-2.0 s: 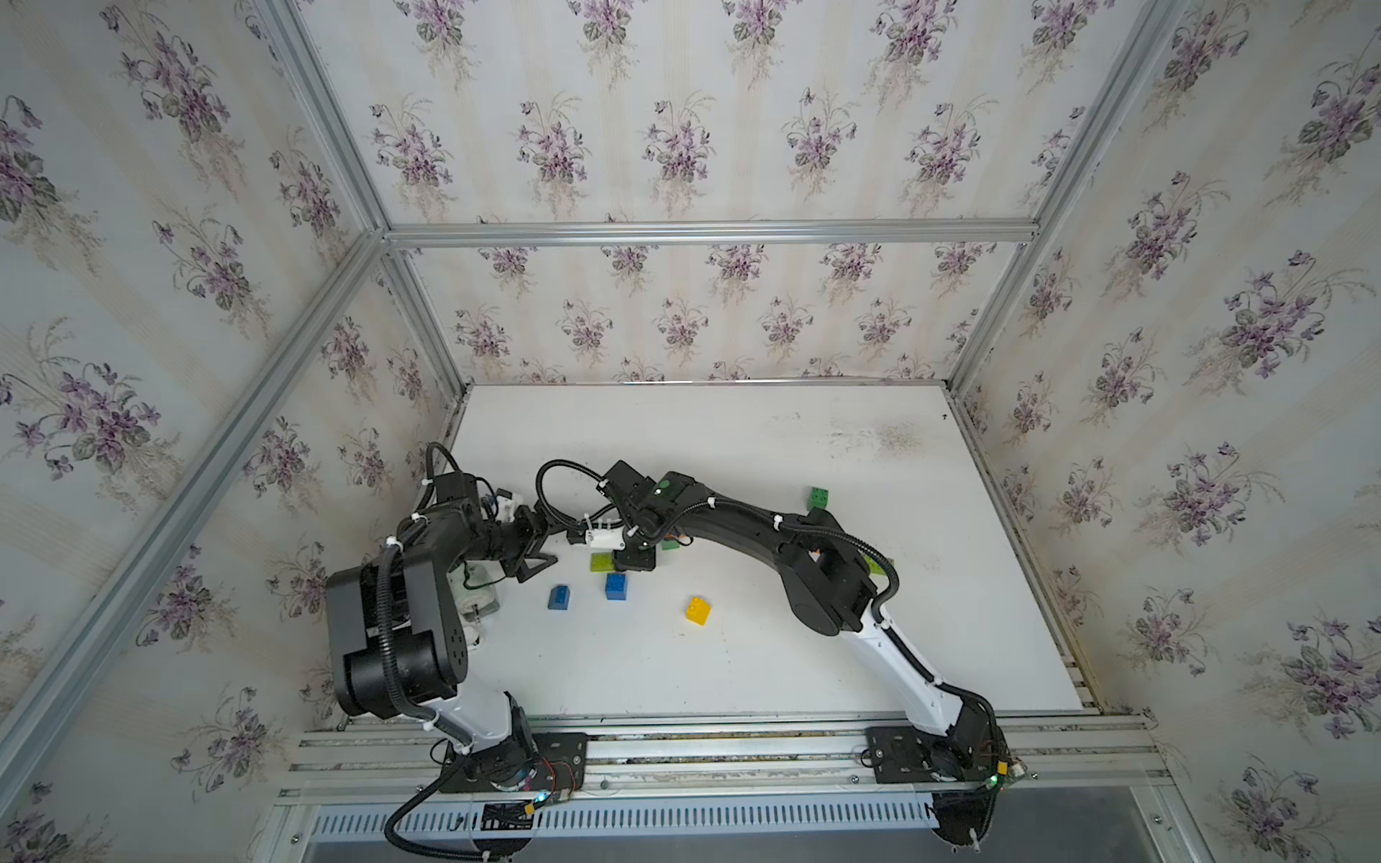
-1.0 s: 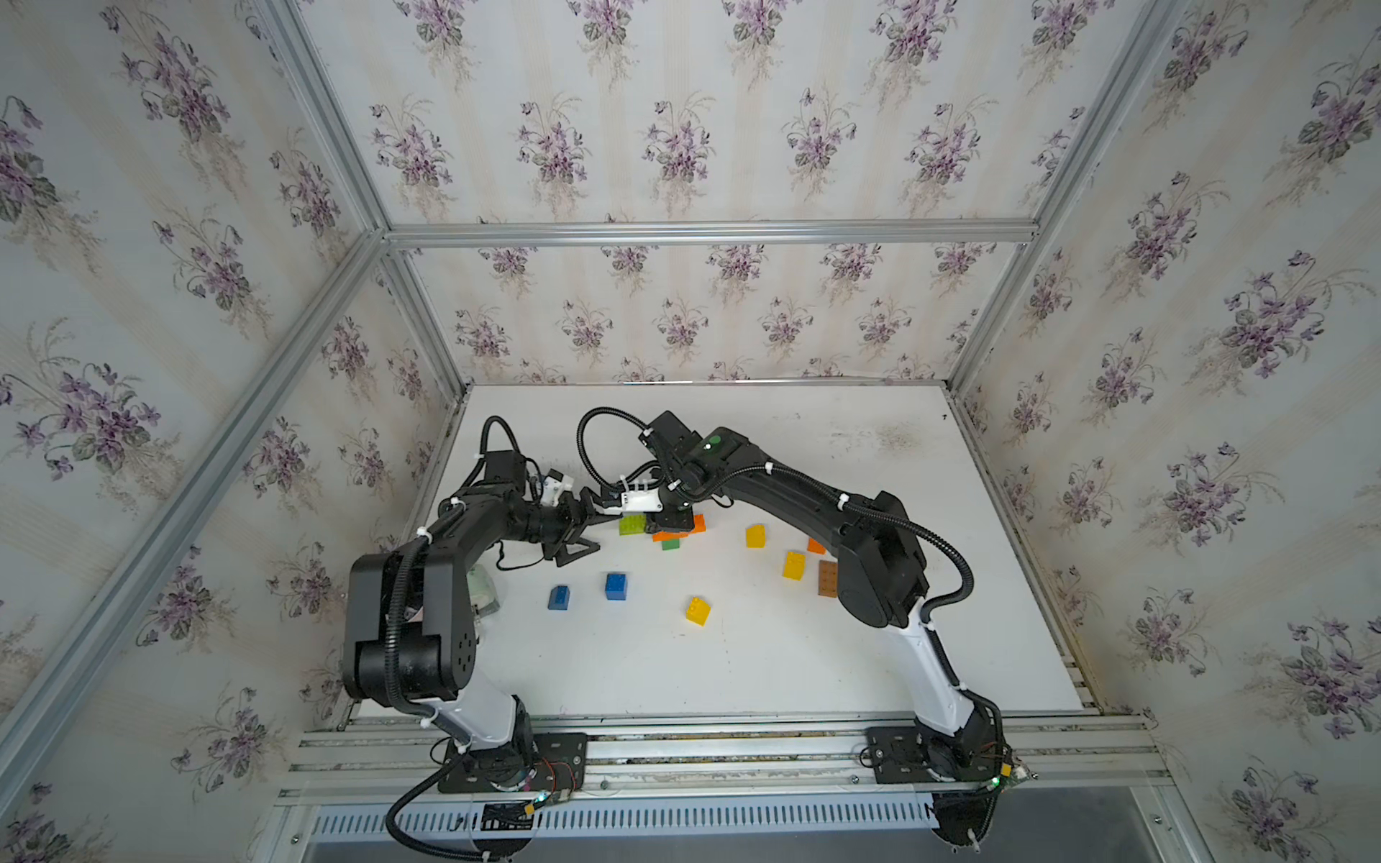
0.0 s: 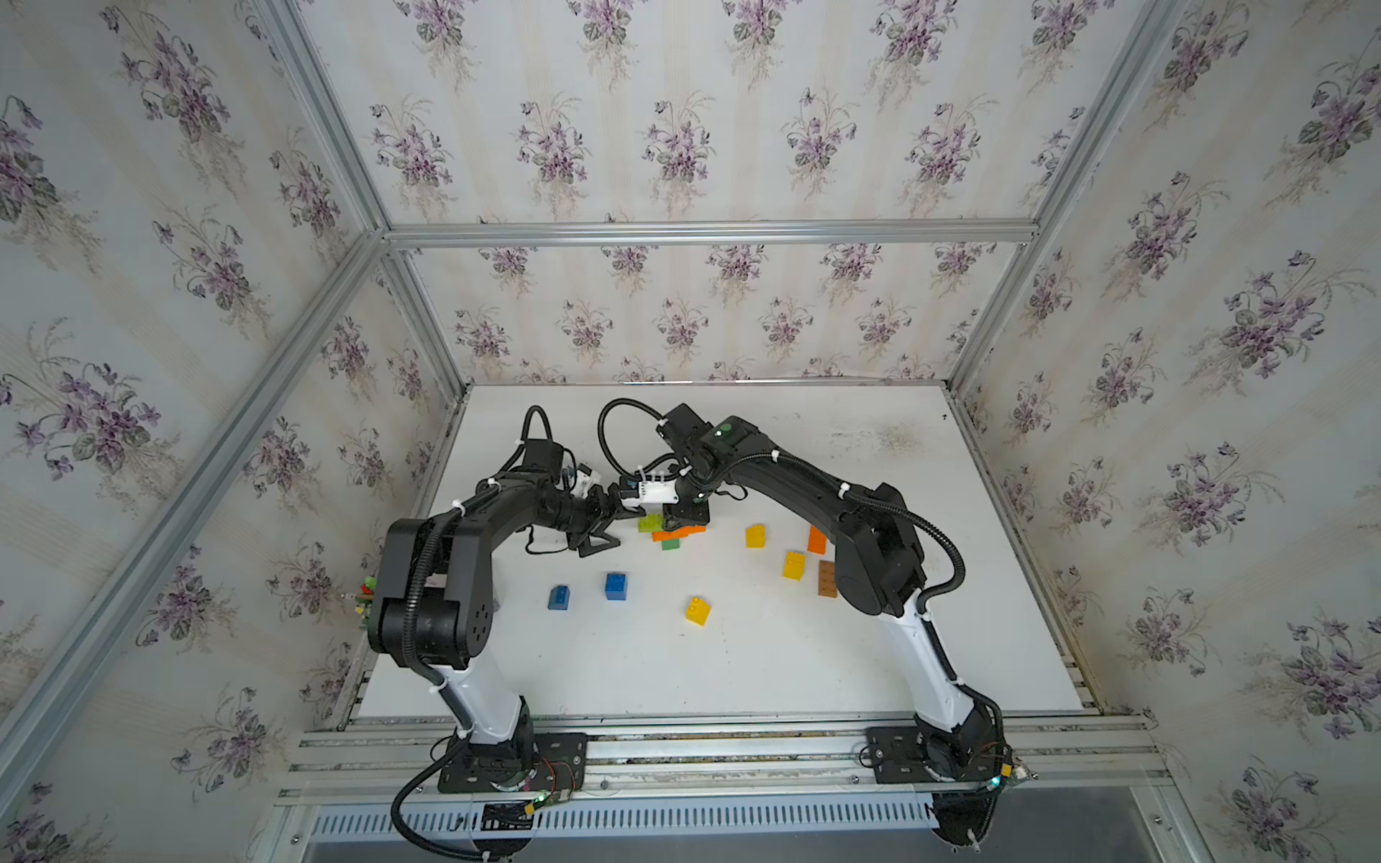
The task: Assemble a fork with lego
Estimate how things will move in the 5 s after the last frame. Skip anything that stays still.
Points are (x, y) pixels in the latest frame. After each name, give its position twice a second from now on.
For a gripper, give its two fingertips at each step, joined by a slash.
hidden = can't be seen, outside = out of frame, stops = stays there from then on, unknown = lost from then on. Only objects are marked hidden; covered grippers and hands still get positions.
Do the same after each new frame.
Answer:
orange and green lego assembly: (675, 535) (675, 535) (675, 535) (675, 535) (675, 535) (675, 535) (684, 537) (701, 537) (696, 536) (663, 532) (646, 536)
robot's left gripper: (620, 541)/(645, 514) (618, 541)/(643, 514) (616, 545)/(641, 517) (614, 546)/(640, 518) (611, 551)/(638, 522) (612, 550)/(638, 522) (619, 549)/(647, 521) (631, 555)/(662, 527) (628, 553)/(659, 525) (608, 537)/(634, 506) (591, 550)/(617, 517)
robot's right gripper: (665, 529)/(664, 515) (662, 529)/(661, 515) (660, 533)/(660, 518) (659, 533)/(658, 518) (658, 536)/(656, 521) (658, 537)/(657, 522) (665, 537)/(664, 523) (680, 541)/(679, 527) (679, 541)/(678, 527) (643, 528)/(642, 512) (629, 535)/(629, 517)

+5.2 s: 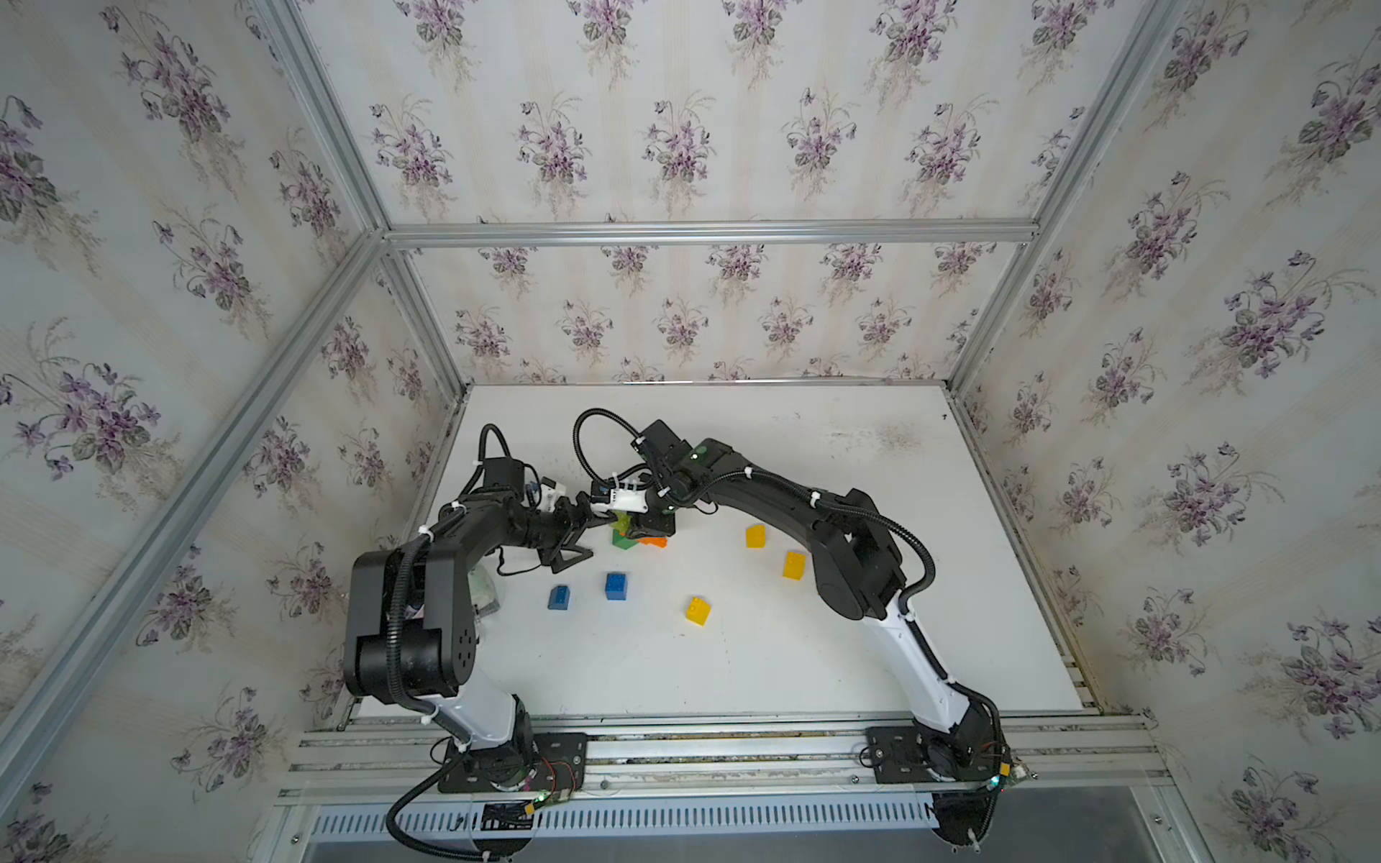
orange and green lego assembly: (639, 537) (639, 537) (639, 537) (641, 537) (645, 537) (664, 540) (676, 543) (675, 544) (675, 544) hidden hidden
robot's right gripper: (628, 537)/(629, 517) (640, 548)/(640, 520) (636, 546)/(635, 520) (630, 545)/(630, 526) (632, 542)/(631, 527) (658, 544)/(658, 529) (665, 552)/(667, 537) (663, 558)/(666, 534) (647, 534)/(651, 506) (672, 524)/(679, 498) (681, 583)/(697, 547)

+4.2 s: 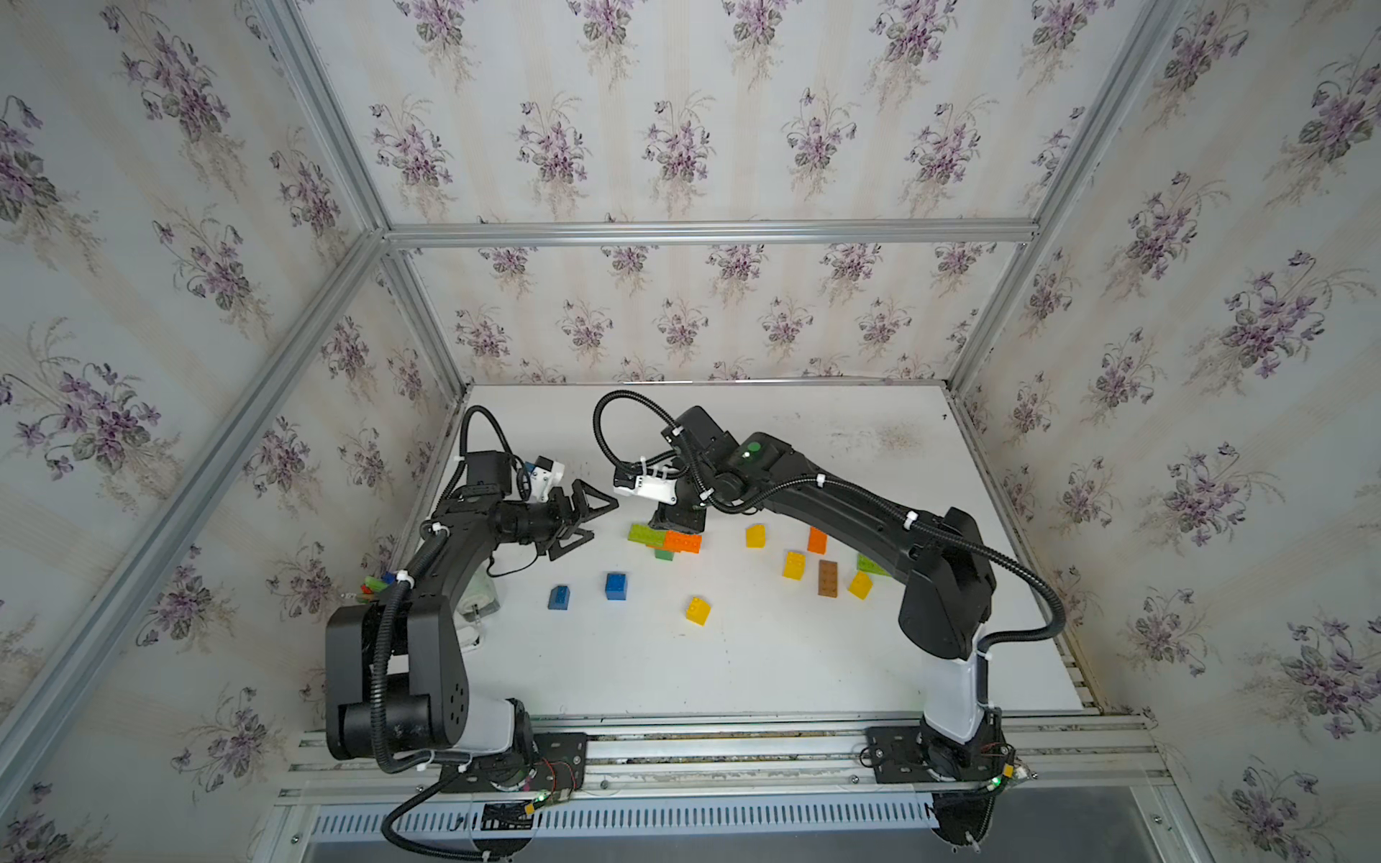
square blue lego brick: (615, 585) (615, 585) (615, 585) (615, 585) (615, 585) (615, 585) (615, 585) (614, 583) (611, 577) (644, 548) (667, 521)
robot's left gripper: (592, 534)/(616, 504) (591, 532)/(622, 507) (586, 541)/(619, 518) (579, 542)/(613, 518) (546, 558)/(576, 522) (536, 566)/(561, 526) (536, 570)/(560, 529) (537, 571)/(560, 530) (539, 570)/(561, 529) (581, 559)/(607, 523) (616, 540)/(640, 515)
robot's right gripper: (653, 525)/(658, 496) (680, 550)/(687, 524) (669, 608)/(693, 559) (640, 625)/(653, 592) (622, 617)/(636, 581) (613, 604)/(626, 568) (612, 597)/(621, 567) (614, 595)/(619, 578) (612, 590)/(617, 575) (648, 554)/(653, 539) (669, 521)/(672, 506)

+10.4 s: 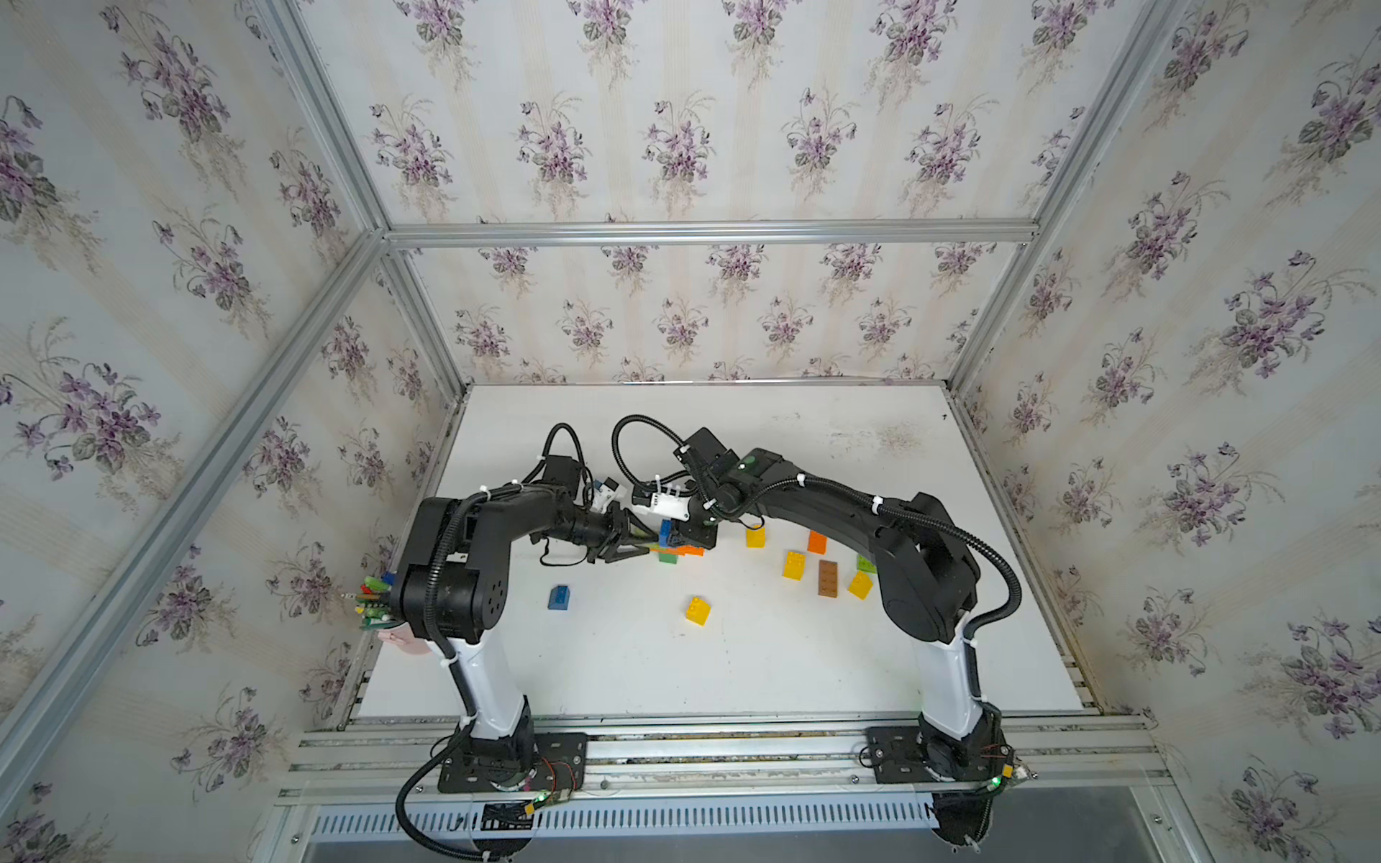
long lime green lego brick: (652, 544) (650, 544) (645, 538) (633, 523) (625, 527) stops
orange and green lego assembly: (680, 550) (678, 548) (674, 544) (661, 532) stops
square blue lego brick: (667, 531) (665, 531) (663, 527) (646, 514) stops
robot's left gripper: (647, 550)/(657, 540) (647, 550)/(656, 539) (633, 544)/(646, 528) (604, 539)/(617, 520) (589, 552)/(606, 527) (585, 556)/(606, 525) (585, 558)/(607, 527) (598, 575)/(624, 546) stops
robot's right gripper: (673, 544)/(675, 530) (673, 547)/(675, 533) (665, 539)/(667, 525) (651, 523)/(652, 509) (641, 531)/(642, 517) (640, 534)/(641, 514) (656, 534)/(661, 506) (700, 571)/(710, 539) (704, 614)/(716, 583) (694, 620)/(706, 590) (693, 616)/(701, 599)

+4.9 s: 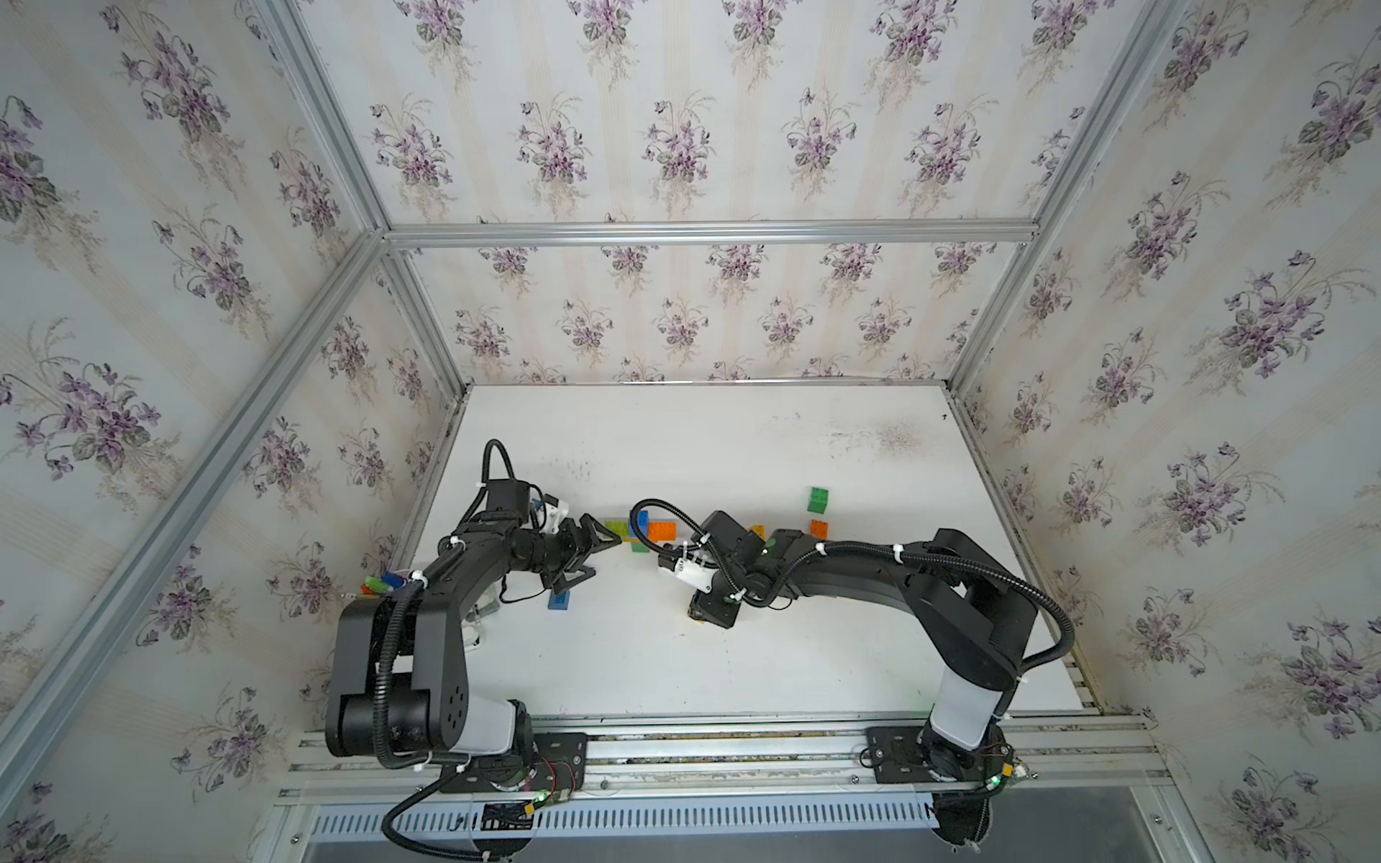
square yellow lego brick: (697, 611) (699, 593) (698, 573) (682, 544) (667, 516) stops
robot's left gripper: (594, 571)/(619, 541) (593, 571)/(618, 541) (592, 553)/(615, 524) (603, 539)/(617, 519) (616, 539)/(625, 525) (622, 539)/(630, 528) stops
robot's right gripper: (692, 617)/(701, 597) (697, 615)/(701, 601) (696, 577)/(697, 562) (675, 531)/(675, 516) (665, 525)/(664, 511) (665, 525)/(664, 512) stops

